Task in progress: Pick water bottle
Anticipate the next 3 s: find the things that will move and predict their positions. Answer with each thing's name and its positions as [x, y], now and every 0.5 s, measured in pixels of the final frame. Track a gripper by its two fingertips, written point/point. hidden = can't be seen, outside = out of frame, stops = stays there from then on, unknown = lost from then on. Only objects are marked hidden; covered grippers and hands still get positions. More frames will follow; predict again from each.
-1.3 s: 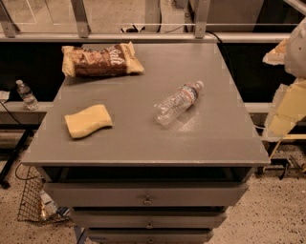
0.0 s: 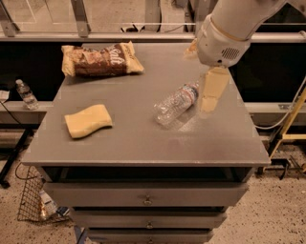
clear plastic water bottle: [178, 103] [178, 103] [178, 103] [179, 104] [181, 105] [182, 91] [183, 77]
robot gripper: [185, 56]/[203, 116] [175, 70]/[192, 124] [164, 83]/[182, 132] [165, 90]/[178, 130] [165, 97]/[175, 129] [165, 84]/[172, 112] [166, 69]/[175, 96]

